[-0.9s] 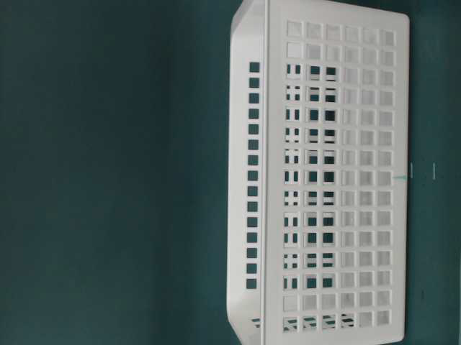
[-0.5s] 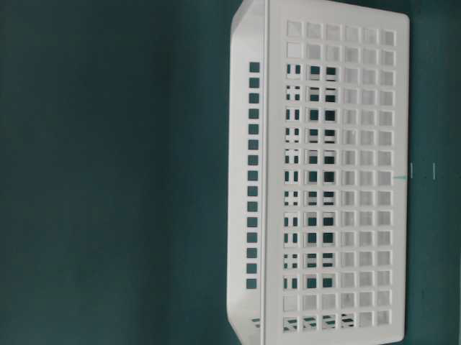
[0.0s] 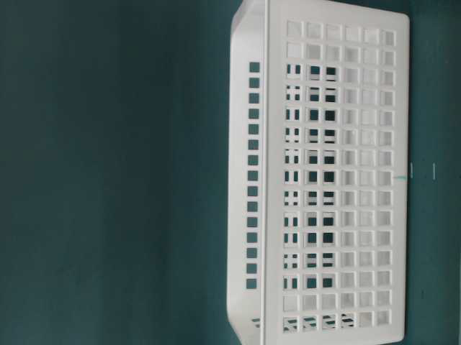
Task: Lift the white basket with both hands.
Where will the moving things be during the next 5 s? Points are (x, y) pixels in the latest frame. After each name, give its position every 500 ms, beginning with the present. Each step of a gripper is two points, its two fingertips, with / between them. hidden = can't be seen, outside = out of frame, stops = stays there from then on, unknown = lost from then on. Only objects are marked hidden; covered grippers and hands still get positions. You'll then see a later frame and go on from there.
white perforated plastic basket: (318, 175) (318, 175) (318, 175) (318, 175) (318, 175) (318, 175) (318, 175) (318, 175) (314, 175) (297, 172) (307, 172)
left gripper: outside outside outside outside (200, 323)/(201, 327) (273, 293)/(274, 297) (303, 284)/(304, 288) (311, 306)/(313, 316) (312, 320)/(314, 334) (294, 319)/(297, 335) (304, 328)/(307, 342)
right gripper: outside outside outside outside (228, 38)/(228, 33) (283, 61)/(284, 56) (313, 72)/(314, 67) (322, 48)/(324, 37) (322, 33)/(325, 17) (305, 30)/(308, 13) (314, 22)/(317, 6)

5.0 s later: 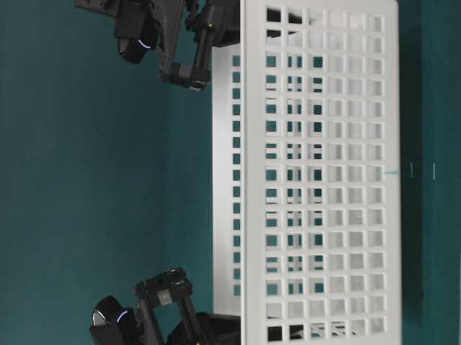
white perforated plastic basket: (307, 172) (331, 172) (348, 172) (359, 173) (366, 174) (372, 177) stops
left gripper: (304, 328)/(307, 342) (317, 335)/(320, 344) (328, 344)/(331, 344) (342, 344)/(345, 344) (351, 344)/(354, 344) (362, 344)/(365, 344) (365, 344)/(368, 344) (371, 343)/(373, 344) (355, 337)/(356, 341) outside outside
right gripper: (314, 22)/(317, 6) (331, 10)/(334, 0) (344, 1)/(347, 0) (360, 0)/(362, 0) (370, 0)/(373, 0) (377, 0)/(380, 0) (377, 1)/(380, 0) (379, 21)/(380, 17) (381, 22)/(381, 17) outside outside

